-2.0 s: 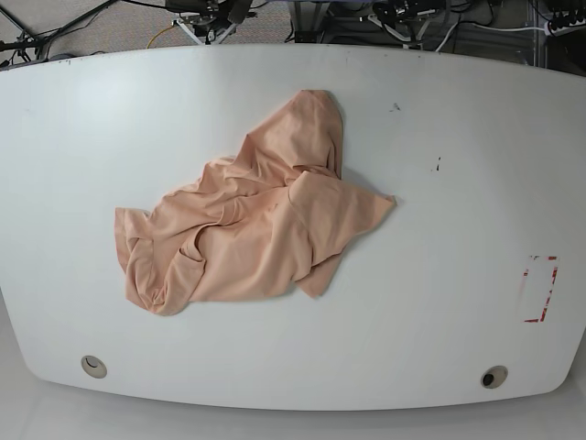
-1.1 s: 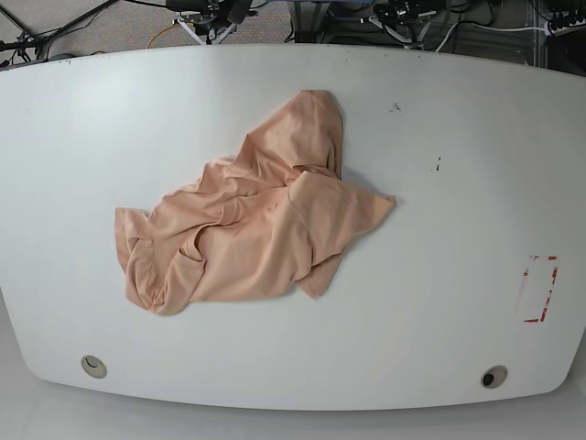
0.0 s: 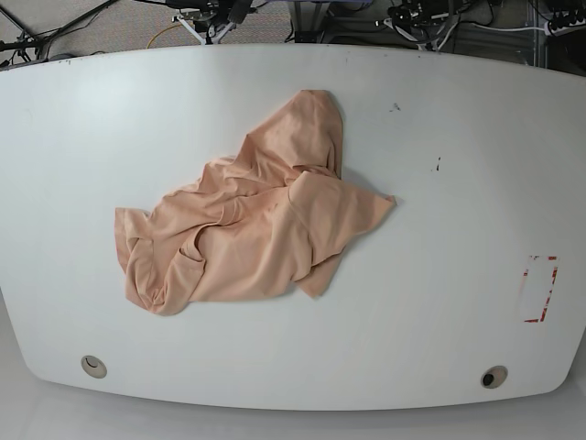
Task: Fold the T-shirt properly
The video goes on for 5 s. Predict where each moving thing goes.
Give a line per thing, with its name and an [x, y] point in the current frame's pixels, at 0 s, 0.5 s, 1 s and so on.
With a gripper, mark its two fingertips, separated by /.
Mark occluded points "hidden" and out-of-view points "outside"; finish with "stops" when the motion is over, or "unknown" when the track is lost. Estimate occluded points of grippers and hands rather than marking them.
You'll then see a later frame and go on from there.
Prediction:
robot's left gripper: [420, 35]/[408, 36] [421, 34]/[409, 36] [421, 33]/[409, 34] [422, 35]/[410, 36] [428, 15]/[416, 16] outside outside [469, 11]/[452, 7] [473, 61]/[451, 55] [398, 65]/[368, 50] [370, 107]/[330, 90]
robot's right gripper: [228, 30]/[221, 30] [228, 30]/[221, 30] [241, 29]/[234, 29] [239, 29]/[232, 29] [235, 6]/[227, 6] outside outside outside [203, 36]/[193, 37] [219, 77]/[186, 79] [219, 88]/[181, 90]

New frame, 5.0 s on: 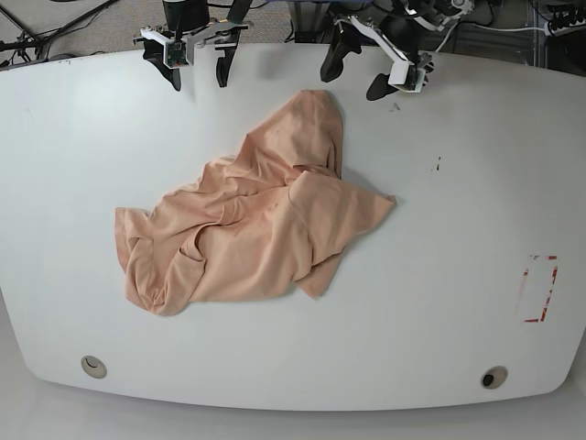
peach T-shirt: [255, 216] [255, 216] [254, 217] [260, 214] [270, 207] [280, 200] [306, 187] [335, 172] stops
robot's left gripper: [370, 107]/[330, 90] [348, 125]/[313, 110] [331, 127]/[297, 111] [314, 124]/[313, 124] [342, 111]/[341, 110] [393, 118]/[392, 117] [446, 123]/[444, 123] [472, 126]/[471, 126] stops
robot's right gripper: [219, 88]/[181, 90] [219, 88]/[181, 90] [219, 90]/[181, 92] [219, 96]/[180, 98] [213, 128]/[175, 128] [206, 189]/[168, 188] [199, 214]/[163, 214] [214, 227]/[180, 234] [211, 220]/[180, 228] [216, 225]/[186, 234] [217, 236]/[187, 244]

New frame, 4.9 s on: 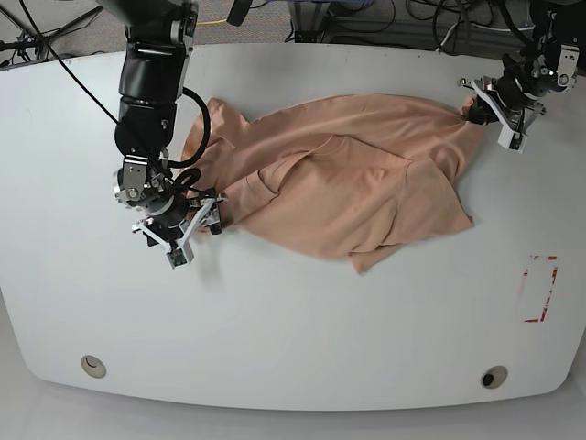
peach T-shirt: [333, 172] [333, 172] [333, 171] [325, 198] [325, 230] [359, 281] [385, 352] [389, 385] [348, 334] [294, 244] [287, 238]
robot's left gripper: [476, 126]/[475, 126] [476, 126]/[475, 126] [476, 127]/[475, 127] [487, 161]/[486, 161] [501, 219]/[500, 218] [557, 294]/[556, 293] outside outside outside [544, 224]/[543, 224] [503, 173]/[502, 172]
robot's right gripper: [216, 235]/[186, 243] [217, 231]/[188, 238] [202, 230]/[200, 231] [178, 257]/[176, 257] [144, 317]/[141, 318] [120, 380]/[118, 380] outside outside [96, 414]/[94, 415] [102, 260]/[100, 260] [124, 207]/[122, 208]

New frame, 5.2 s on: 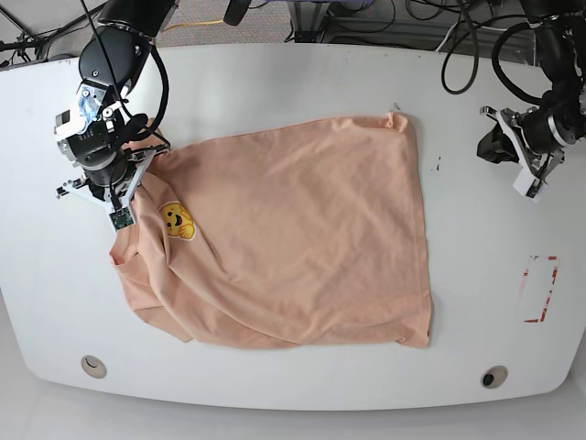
peach T-shirt: [285, 236] [285, 236] [286, 235] [288, 234] [293, 222] [308, 187] [318, 177] [319, 176] [319, 176] [317, 175] [315, 172]
robot's left gripper: [482, 164]/[479, 162] [464, 155]/[431, 143] [417, 154]/[388, 142] [389, 145]/[388, 145] [438, 132]/[438, 131] [483, 101]/[482, 101] [501, 99]/[500, 98] [501, 98]/[500, 98] [501, 98]/[500, 98] [497, 108]/[496, 107] [497, 108]/[496, 108]
robot's right gripper: [127, 202]/[125, 203] [128, 202]/[127, 203] [129, 202]/[127, 203] [129, 202]/[127, 203] [123, 183]/[121, 183] [144, 135]/[140, 136] [151, 120]/[113, 122] [150, 111]/[117, 103] [139, 95]/[117, 83] [170, 81]/[162, 77] [160, 69]/[158, 69]

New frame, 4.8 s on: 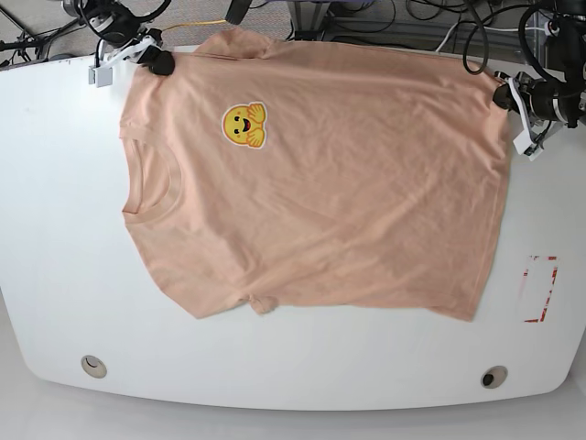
robot's left gripper: [497, 108]/[496, 108] [502, 107]/[498, 104] [537, 139]/[512, 123] [543, 192]/[517, 176] [550, 240]/[520, 229] [540, 246]/[511, 238] [533, 247]/[504, 238] [521, 253]/[492, 243] [521, 253]/[492, 243] [515, 258]/[486, 251] [514, 283]/[488, 289]
robot's right gripper: [163, 73]/[162, 73] [164, 79]/[131, 74] [126, 131]/[95, 124] [98, 190]/[76, 175] [119, 233]/[99, 217] [138, 255]/[118, 239] [153, 258]/[131, 241] [143, 267]/[116, 253] [155, 265]/[130, 250] [174, 270]/[150, 255] [165, 254]/[163, 253]

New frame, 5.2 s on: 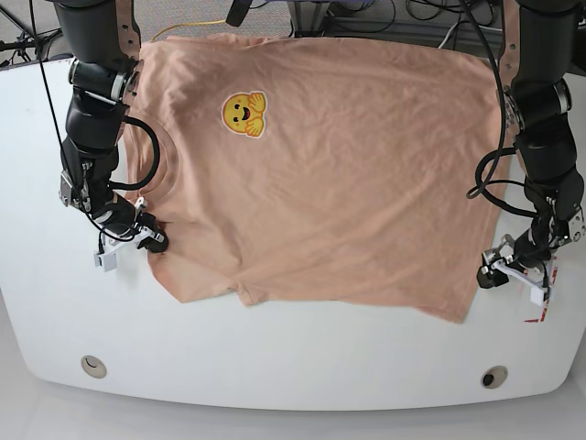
peach T-shirt: [314, 169] [314, 169] [314, 168] [313, 167] [313, 161] [311, 194] [298, 305] [302, 417] [291, 364] [270, 268] [258, 248]
robot's left gripper: [511, 282]/[486, 291] [485, 275]/[455, 283] [467, 279]/[459, 281] [463, 272]/[462, 273] [484, 278]/[483, 278] [505, 319]/[504, 319] [539, 410]/[538, 409] outside [563, 401]/[561, 401] [535, 278]/[534, 278] [524, 224]/[524, 224]
robot's right gripper: [161, 252]/[161, 252] [161, 251]/[160, 251] [157, 250]/[157, 250] [152, 261]/[152, 261] [148, 268]/[147, 268] [117, 308]/[117, 308] [75, 392]/[74, 392] outside [47, 379]/[47, 379] [84, 248]/[83, 249] [104, 200]/[103, 201]

